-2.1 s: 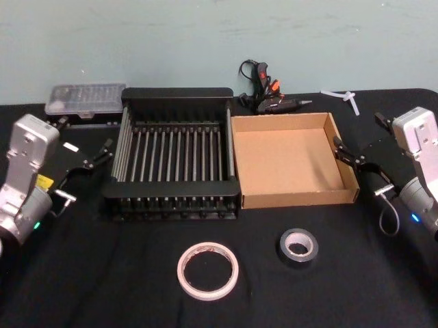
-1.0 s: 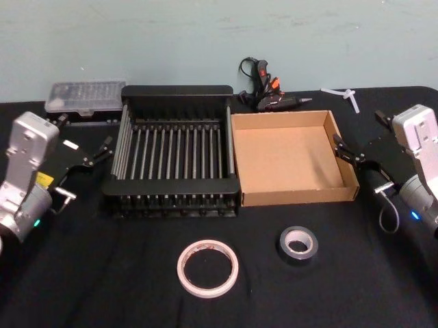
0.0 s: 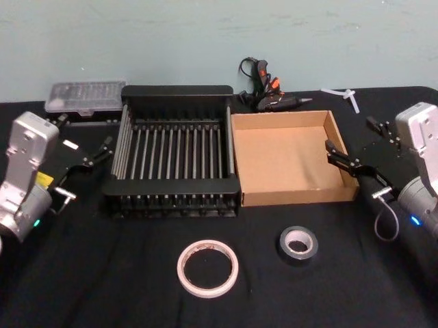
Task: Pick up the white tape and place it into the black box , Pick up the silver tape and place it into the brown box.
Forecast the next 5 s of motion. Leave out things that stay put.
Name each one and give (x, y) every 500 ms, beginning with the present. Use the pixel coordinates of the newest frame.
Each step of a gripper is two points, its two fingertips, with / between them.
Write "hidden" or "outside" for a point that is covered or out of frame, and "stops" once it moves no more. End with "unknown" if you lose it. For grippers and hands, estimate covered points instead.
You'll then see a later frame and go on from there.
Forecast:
robot's right gripper: (329, 138)/(368, 118) (326, 154)/(366, 135) (321, 190)/(360, 175) (307, 227)/(343, 210) (304, 237)/(340, 220) (299, 234)/(335, 218) (296, 233)/(331, 217) (293, 234)/(328, 218) (294, 234)/(329, 217) (300, 230)/(322, 220) (309, 227)/(316, 224)

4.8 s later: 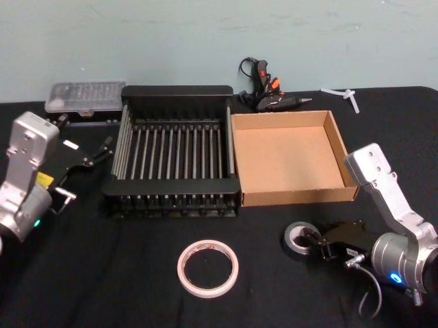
silver tape roll: (302, 241) (303, 241) (302, 225) (303, 198) (303, 171) (304, 144) (300, 148) (296, 152) (298, 159) stops
robot's right gripper: (306, 228)/(318, 223) (309, 227)/(316, 224) (309, 212)/(315, 209) (315, 172)/(322, 169) (320, 133)/(327, 130) (311, 128)/(317, 125) (304, 135)/(311, 132) (304, 136)/(311, 133) (296, 138)/(317, 130) (290, 140)/(324, 128) (290, 140)/(324, 128)

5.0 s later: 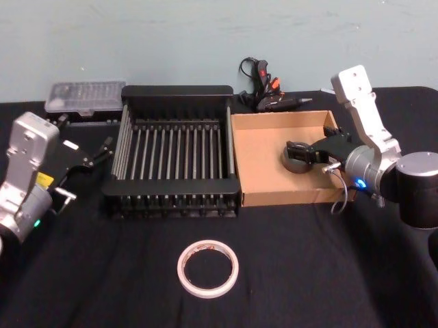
robot's right gripper: (290, 140)/(324, 128) (289, 138)/(324, 125) (289, 168)/(322, 148) (270, 204)/(301, 180) (236, 221)/(265, 193) (217, 248)/(245, 218) (211, 255)/(238, 223) (208, 258)/(235, 227) (208, 262)/(235, 230) stops

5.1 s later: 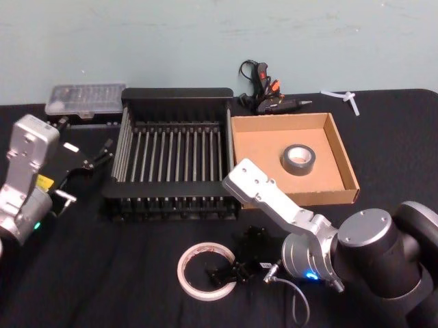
white tape roll: (208, 271) (208, 271) (211, 275) (210, 272) (210, 249) (210, 217) (208, 167) (202, 140) (196, 135) (190, 141) (186, 145)
robot's right gripper: (208, 263)/(234, 233) (213, 256)/(228, 239) (220, 250)/(224, 245) (220, 247)/(223, 244) (220, 221)/(223, 218) (220, 193)/(223, 189) (223, 140)/(227, 137) (219, 113)/(222, 110) (208, 111)/(211, 108) (201, 120)/(204, 117) (201, 122)/(204, 119)

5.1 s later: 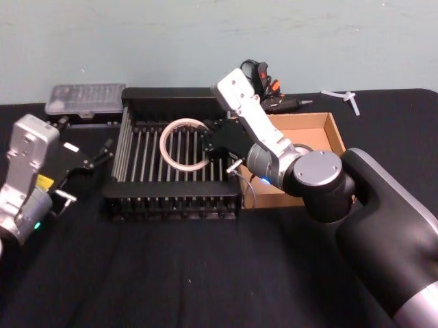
white tape roll: (186, 145) (190, 161) stops
robot's right gripper: (200, 122)/(204, 119) (192, 126)/(210, 112) (186, 132)/(217, 108) (186, 126)/(218, 101) (216, 111)/(252, 87) (272, 111)/(311, 88) (293, 122)/(331, 99) (295, 129)/(332, 106) stops

